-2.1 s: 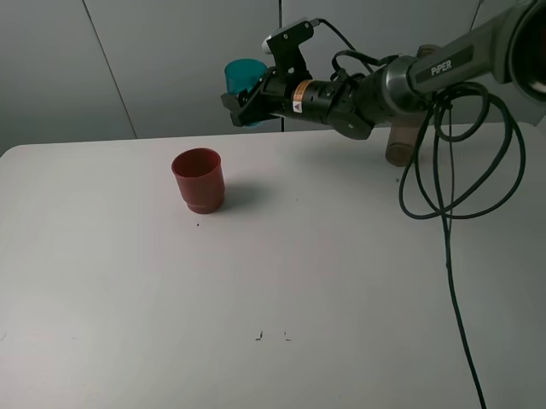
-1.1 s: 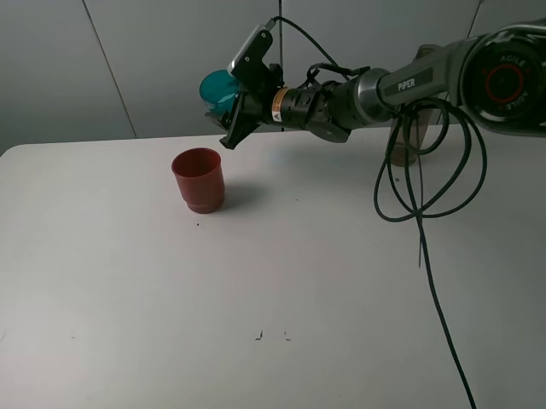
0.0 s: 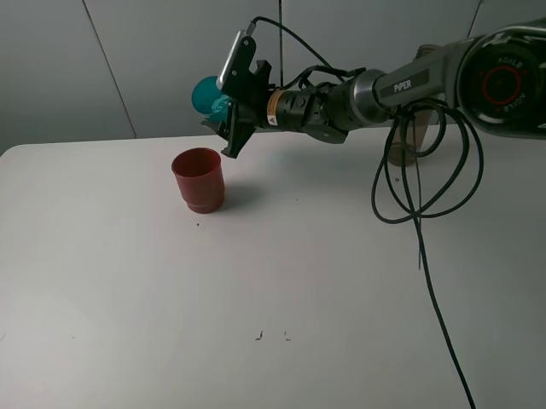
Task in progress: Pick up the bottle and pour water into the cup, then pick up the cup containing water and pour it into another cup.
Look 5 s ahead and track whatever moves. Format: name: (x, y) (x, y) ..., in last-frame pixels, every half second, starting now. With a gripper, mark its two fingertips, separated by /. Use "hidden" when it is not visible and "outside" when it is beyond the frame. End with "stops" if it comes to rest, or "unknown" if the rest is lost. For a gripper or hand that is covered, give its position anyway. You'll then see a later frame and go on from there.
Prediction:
teal translucent cup: (221, 101) (219, 103) (218, 105) (217, 106) (215, 107) (214, 107) (209, 106) (202, 105) (200, 104) (199, 99) (203, 87)
black robot gripper: (204, 123)/(224, 82) (208, 127)/(219, 82) (212, 130)/(214, 83) (213, 130)/(210, 83) (215, 130)/(206, 85) (218, 129)/(201, 86) (217, 127)/(194, 88) (216, 123)/(185, 89) (214, 120)/(180, 88) (207, 116)/(186, 82) (191, 108)/(205, 69)

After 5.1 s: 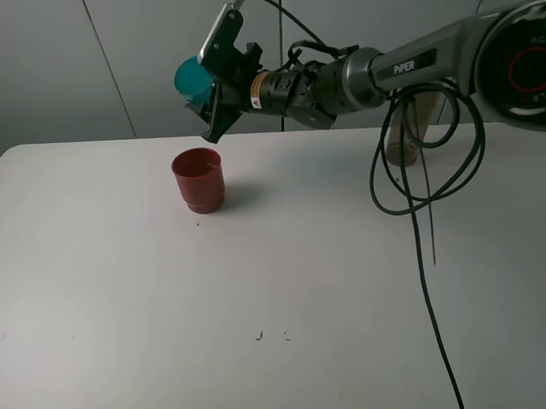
teal translucent cup: (204, 84) (259, 101) (317, 122) (319, 139) (322, 157) stops
black robot gripper: (187, 106)/(209, 66) (236, 114)/(272, 90) (291, 126)/(331, 115) (294, 142)/(334, 131) (298, 158)/(336, 147) (295, 159)/(339, 147) (296, 170)/(350, 149) (368, 190)/(414, 166) (439, 211)/(479, 183) (511, 232)/(543, 200) outside

